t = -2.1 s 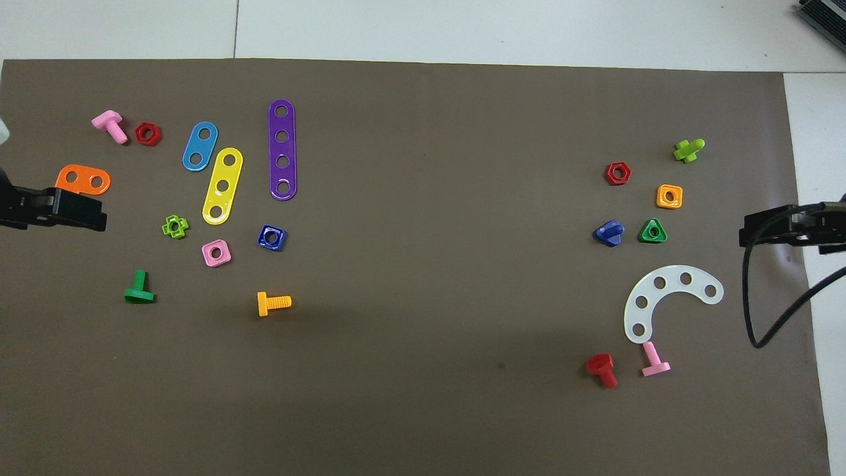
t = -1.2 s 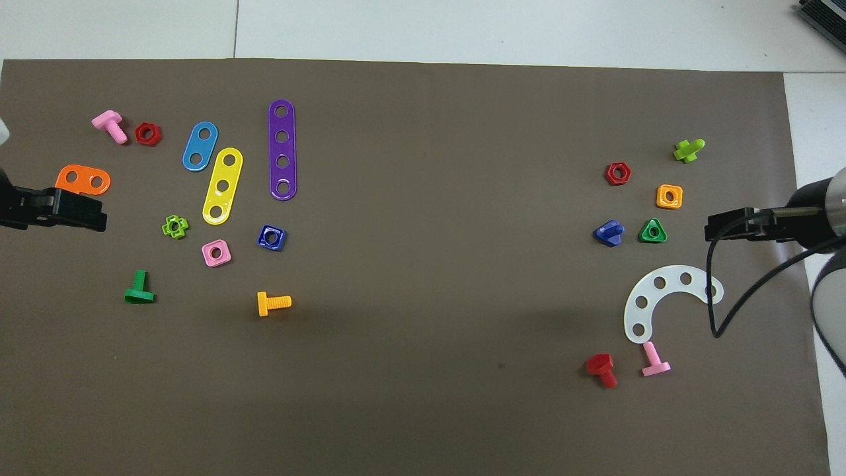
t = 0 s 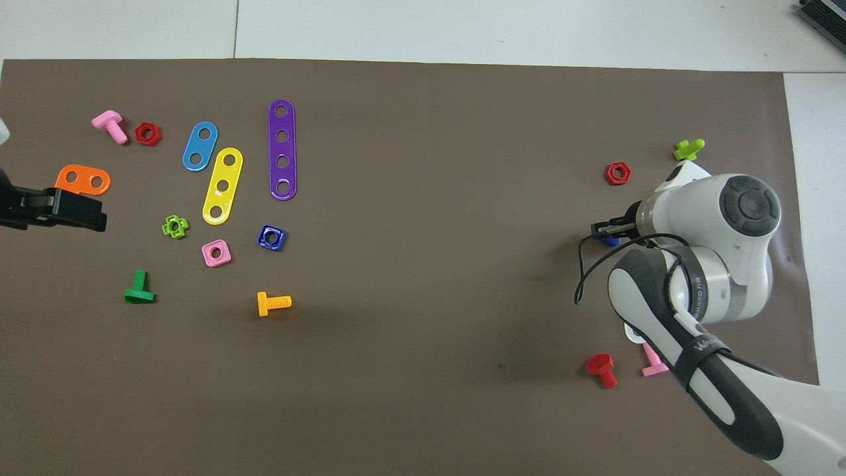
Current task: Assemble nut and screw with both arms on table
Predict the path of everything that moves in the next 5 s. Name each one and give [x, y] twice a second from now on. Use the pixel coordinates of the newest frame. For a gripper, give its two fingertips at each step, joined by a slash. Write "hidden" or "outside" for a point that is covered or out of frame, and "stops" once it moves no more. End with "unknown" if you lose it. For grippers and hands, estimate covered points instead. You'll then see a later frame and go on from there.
blue triangular-head screw: [609, 234] [609, 234] [609, 234] [584, 203] [508, 196] hidden hidden hidden [427, 222] stops
robot's left gripper: [96, 221]/[21, 220] [96, 221]/[21, 220] [96, 221]/[21, 220] [99, 222]/[24, 221] [98, 222]/[23, 221] [99, 223]/[24, 221] [104, 231]/[31, 229] [117, 235]/[48, 233] [209, 203]/[154, 201] [255, 215]/[208, 209] [278, 229]/[239, 221]
robot's right gripper: [626, 226]/[599, 230] [620, 224]/[600, 227] [615, 227]/[606, 228] [605, 196]/[595, 196] [481, 191]/[470, 189] [435, 210]/[426, 208] [436, 216]/[425, 214] [503, 182]/[455, 166] [678, 159]/[617, 143] [800, 210]/[729, 191] [788, 217]/[718, 198]

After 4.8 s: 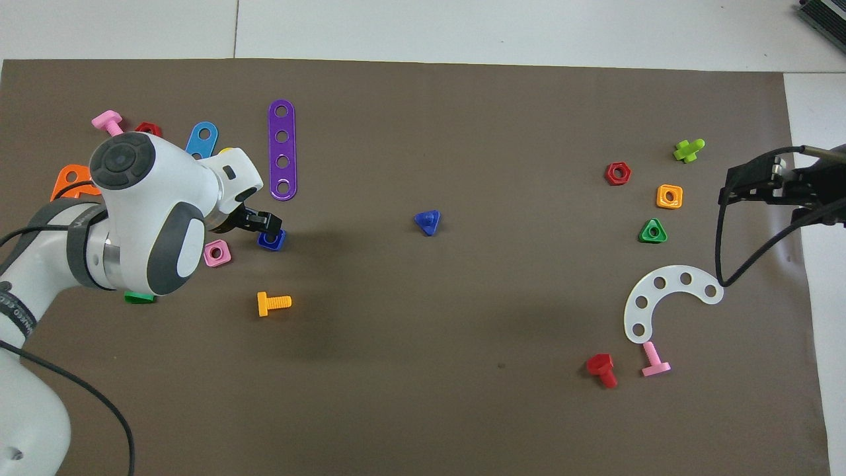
blue square nut: [271, 238] [271, 238] [271, 238] [272, 238] [274, 238] [277, 232] [327, 230] [395, 213] [426, 216] stops
robot's left gripper: [271, 227]/[230, 219] [287, 235]/[252, 225] [285, 240]/[255, 231] [283, 243]/[256, 234] [280, 242]/[260, 235] [283, 234]/[261, 228] [340, 232]/[316, 230] [408, 212]/[383, 212] [440, 214]/[415, 213] stops
robot's right gripper: [794, 217]/[725, 197] [786, 217]/[717, 198] [796, 219]/[726, 201] [799, 219]/[729, 202] [810, 225]/[739, 209] [810, 234]/[738, 219] stops

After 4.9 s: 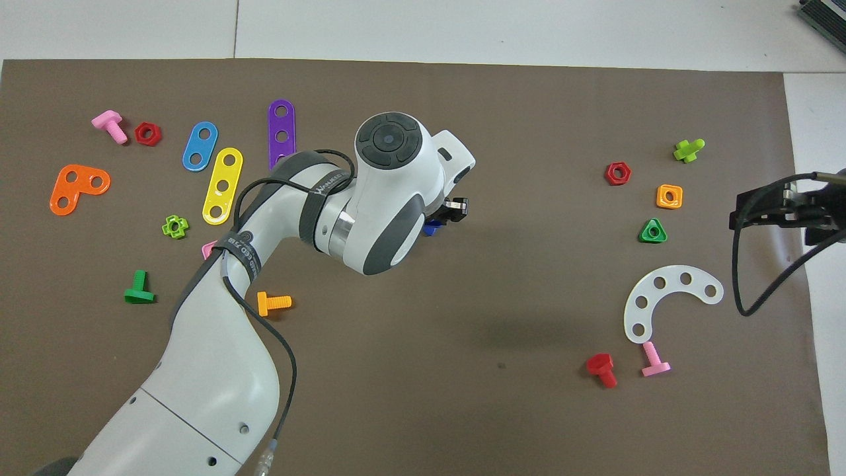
robot's left gripper: [442, 217]/[419, 215] [437, 216]/[414, 215] [436, 216]/[413, 215] [434, 218]/[410, 217] [440, 218]/[402, 215] [404, 191]/[365, 192] [252, 143]/[209, 149] [183, 175]/[136, 179] [132, 237]/[72, 242] [123, 241]/[56, 244] [114, 237]/[40, 233]

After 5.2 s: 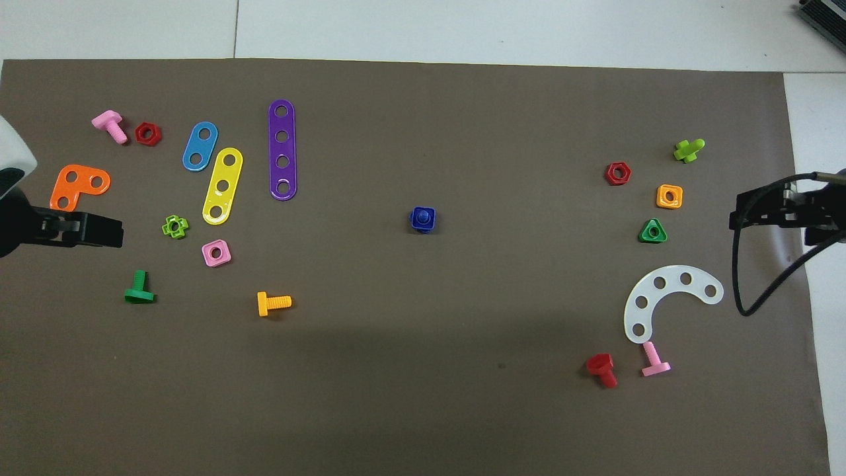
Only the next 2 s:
robot's left gripper: [112, 236]/[38, 233] [75, 212]/outside [80, 212]/outside [79, 216]/outside [88, 215]/[4, 215]

